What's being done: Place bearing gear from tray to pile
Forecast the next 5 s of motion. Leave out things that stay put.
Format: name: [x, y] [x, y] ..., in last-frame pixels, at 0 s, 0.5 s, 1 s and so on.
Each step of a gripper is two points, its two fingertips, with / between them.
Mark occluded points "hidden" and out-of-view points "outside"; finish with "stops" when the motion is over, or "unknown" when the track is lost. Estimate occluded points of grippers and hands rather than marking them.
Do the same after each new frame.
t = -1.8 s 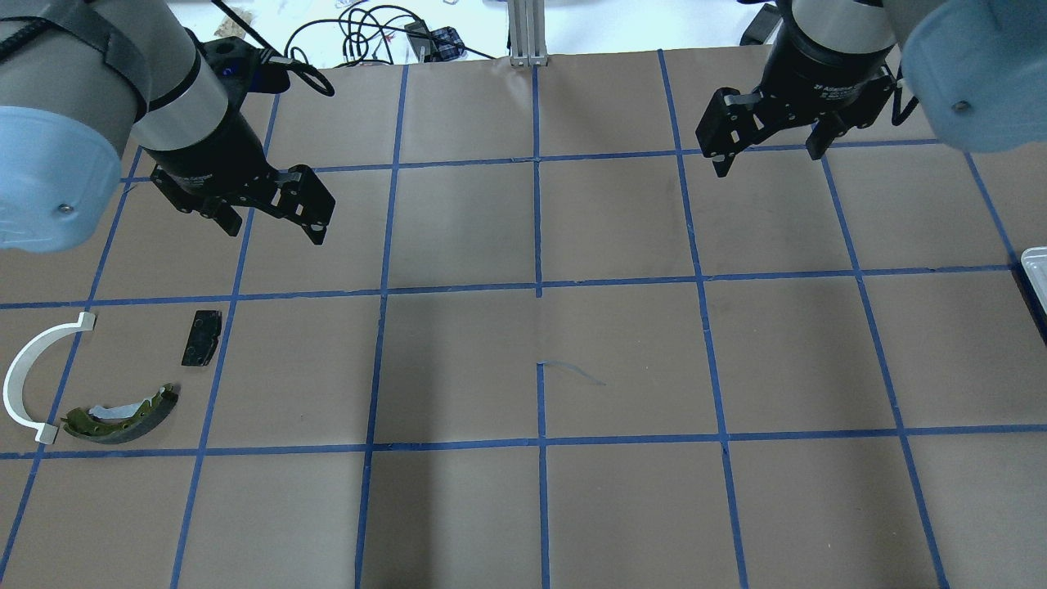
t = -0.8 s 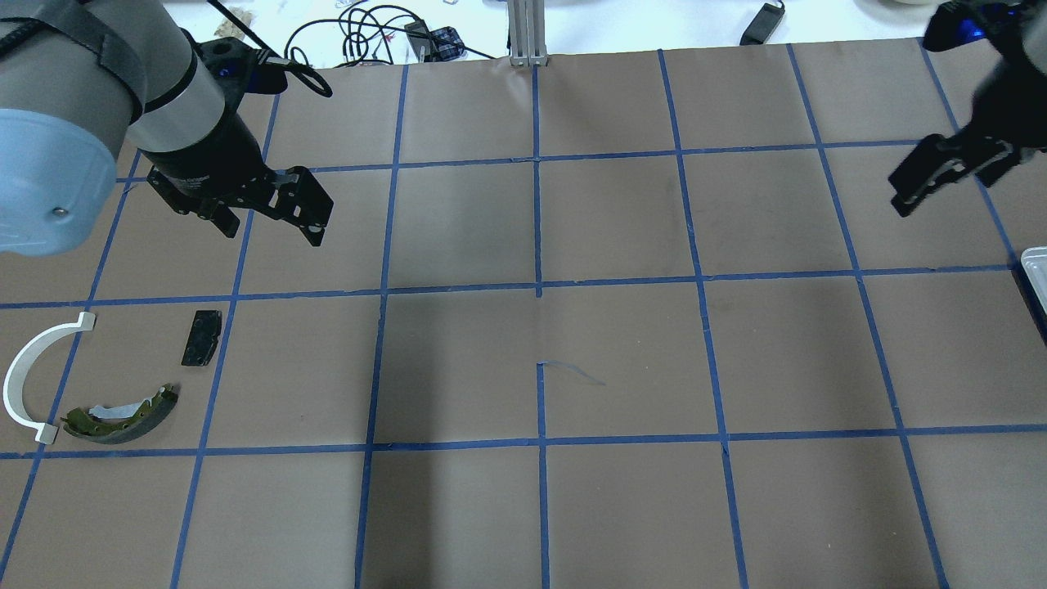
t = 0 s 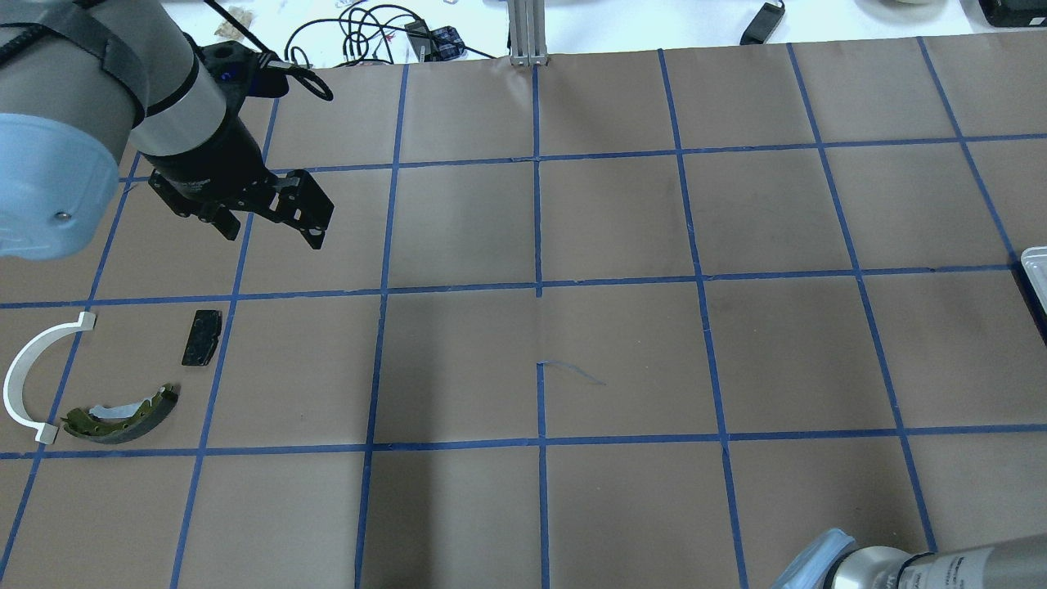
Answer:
small black bearing gear: hidden hidden hidden hidden hidden hidden [906, 201] hidden hidden hidden [487, 337]
robot's right gripper: outside outside outside outside outside outside [933, 200]/[950, 192] [700, 218]/[718, 214] [529, 313]/[546, 313] [481, 354]/[499, 357] [529, 280]/[588, 294]

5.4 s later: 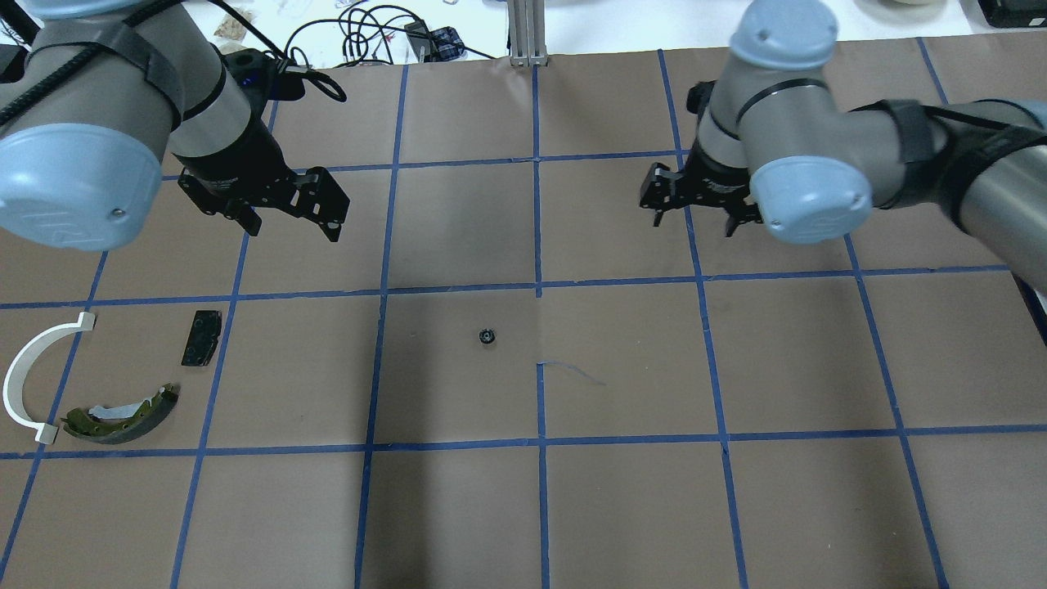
small black bearing gear: [487, 337] [487, 337] [487, 337] [487, 337] [487, 337] [487, 335] [476, 326] [383, 291] [226, 283] [108, 322] [91, 347]
robot's left gripper: [254, 229]/[329, 234] [329, 250]/[398, 252] [403, 277]/[464, 282] [438, 306]/[495, 313] [447, 324]/[498, 331] [454, 338]/[488, 343] [467, 330]/[481, 332] [381, 287]/[396, 287] [204, 279]/[220, 280] [78, 327]/[94, 328] [71, 351]/[86, 351]
robot's right gripper: [662, 225]/[728, 233] [867, 206]/[940, 204] outside outside outside outside outside outside outside outside outside

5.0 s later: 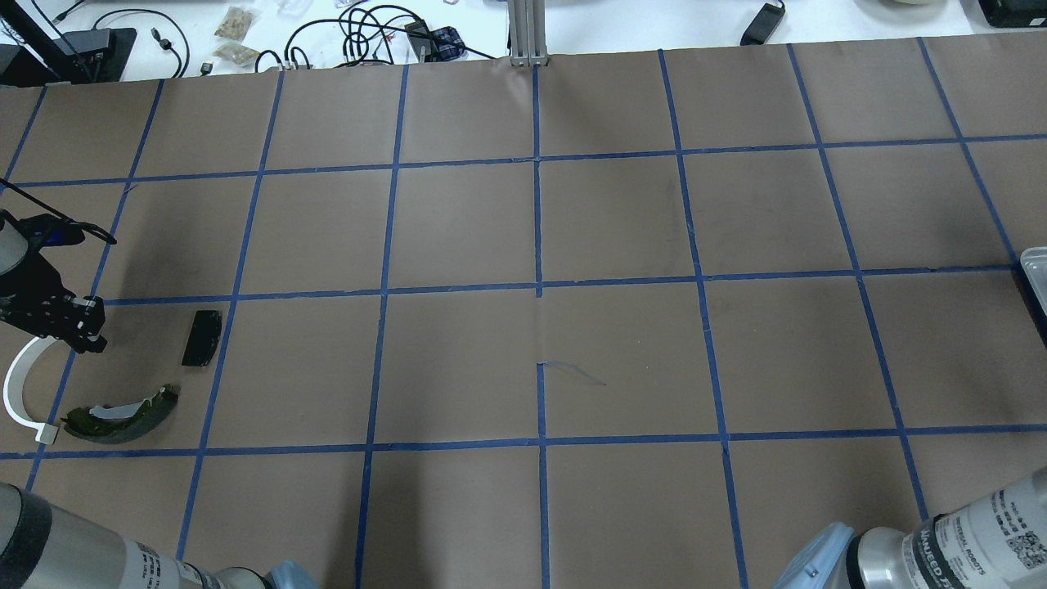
small black bearing gear: hidden [981, 229] [792, 239] [674, 284] [557, 329] [508, 350] stops
robot's left gripper: [70, 351]/[85, 350] [81, 355]/[96, 354] [72, 351]/[103, 350] [66, 306]/[122, 305] [85, 260]/[147, 258] [117, 237]/[180, 239] [213, 223]/[273, 225] [343, 243]/[406, 244] [438, 289]/[500, 286] [470, 334]/[529, 331] [475, 350]/[525, 348]
robot's right gripper: outside [976, 213]/[993, 211] [783, 239]/[800, 240] [619, 303]/[636, 301] [522, 353]/[539, 353] [494, 329]/[531, 330] [640, 203]/[710, 191] [772, 160]/[863, 143] [705, 173]/[796, 165] [703, 192]/[790, 185] [708, 202]/[795, 195]

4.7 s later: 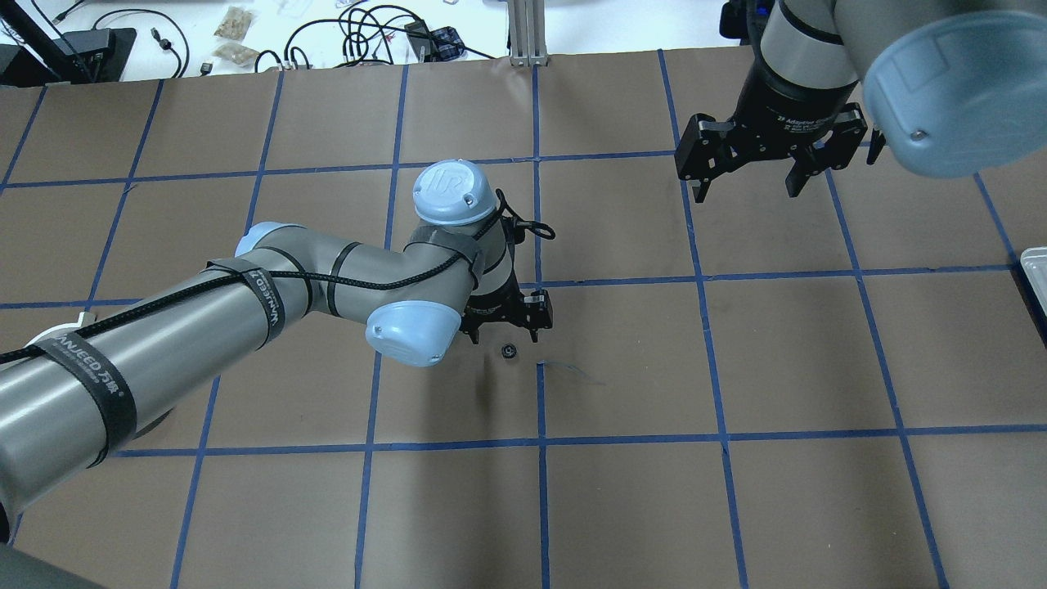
small black bearing gear: [509, 352] [509, 352] [508, 350] [497, 330] [429, 275] [275, 251] [153, 278] [113, 318] [119, 340] [121, 349] [121, 355]
robot's left gripper: [473, 341]/[529, 339] [477, 353]/[523, 352] [484, 358]/[518, 357] [491, 345]/[506, 345] [428, 280]/[443, 280] [260, 247]/[276, 247] [119, 279]/[135, 280] [94, 320]/[109, 321] [102, 343]/[117, 344] [104, 357]/[119, 357] [97, 363]/[112, 363]
robot's right gripper: [702, 197]/[788, 190] [709, 203]/[797, 197] [709, 202]/[798, 196] [708, 203]/[796, 197] [709, 203]/[797, 196] [708, 203]/[797, 197] [708, 203]/[797, 197] [708, 204]/[797, 198] [708, 205]/[797, 198] [709, 211]/[797, 205] [709, 218]/[797, 211]

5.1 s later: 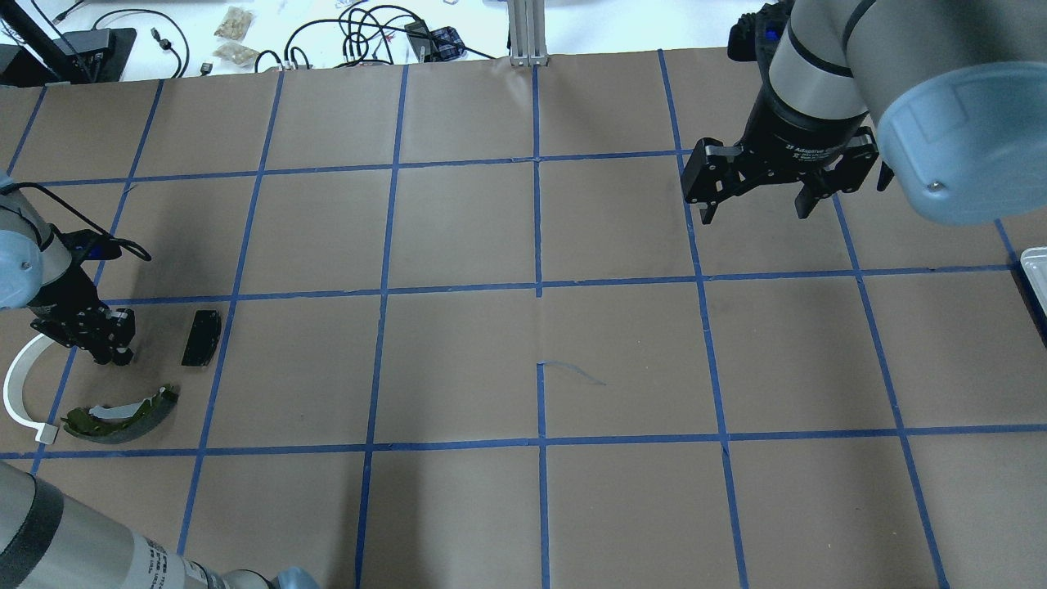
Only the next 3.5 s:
robot's left gripper: [95, 364]/[112, 363] [75, 354]/[118, 354] [80, 316]/[128, 316] [84, 249]/[150, 246] [178, 200]/[255, 202] [246, 209]/[328, 209] [248, 212]/[332, 212] [249, 227]/[332, 227]

